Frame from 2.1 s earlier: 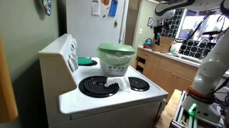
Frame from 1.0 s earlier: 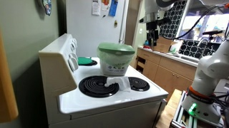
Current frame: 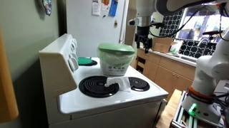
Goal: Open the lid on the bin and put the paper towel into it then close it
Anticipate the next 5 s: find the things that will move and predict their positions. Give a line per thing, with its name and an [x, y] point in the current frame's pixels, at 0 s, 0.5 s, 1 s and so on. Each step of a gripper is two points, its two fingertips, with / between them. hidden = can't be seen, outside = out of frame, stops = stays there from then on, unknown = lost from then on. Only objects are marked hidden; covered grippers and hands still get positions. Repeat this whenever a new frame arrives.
green bin lid: [117, 48] [117, 48] [117, 48] [117, 48] [117, 48] [117, 48] [117, 48] [117, 48] [116, 48] [116, 44] [117, 38]
gripper: [138, 48]/[146, 53] [125, 45]/[132, 54] [123, 45]/[129, 54] [120, 43]/[123, 54] [119, 45]/[121, 56] [118, 43]/[119, 54] [117, 44]/[119, 55] [116, 44]/[118, 55] [116, 44]/[118, 55] [117, 37]/[118, 49] [122, 28]/[121, 39]

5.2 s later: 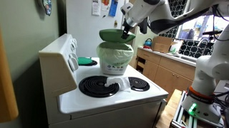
green bin lid: [117, 36] [117, 34] [116, 32] stops
gripper: [123, 26]/[122, 37] [126, 21]/[124, 31] [128, 16]/[125, 26] [129, 16]/[125, 26] [129, 16]/[125, 25] [129, 15]/[125, 24] [129, 15]/[125, 24] [129, 13]/[124, 22] [127, 15]/[123, 24] [124, 18]/[120, 26] [116, 36]/[114, 42]

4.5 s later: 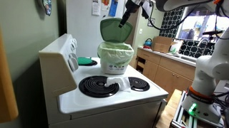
gripper: [124, 19]/[120, 26] [116, 37]/[114, 43] [115, 39]/[113, 45] [114, 46]/[111, 53] [113, 58]/[110, 65] [113, 68]/[112, 76] [115, 71]/[115, 78] [117, 77]/[117, 79] [117, 78]/[117, 80] [117, 76]/[118, 82] [118, 79]/[119, 84]

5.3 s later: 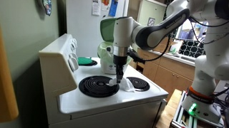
white paper towel: [122, 84] [118, 74] [115, 49] [115, 48] [115, 47] hidden hidden hidden hidden hidden hidden
gripper: [118, 79]/[118, 82] [116, 70]/[116, 70] [115, 42]/[115, 42] [116, 35]/[116, 35] [118, 44]/[117, 44] [117, 47]/[115, 49] [120, 39]/[112, 43] [127, 38]/[117, 40] [130, 33]/[119, 35] [128, 27]/[118, 28] [123, 17]/[114, 18]

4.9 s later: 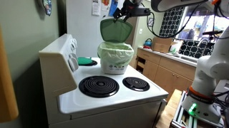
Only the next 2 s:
green bin lid: [116, 30] [116, 30] [116, 31] [117, 36] [116, 48]
gripper: [124, 21]/[115, 22] [120, 12]/[114, 14] [120, 18]/[115, 19] [120, 20]/[116, 20] [124, 24]/[121, 24]

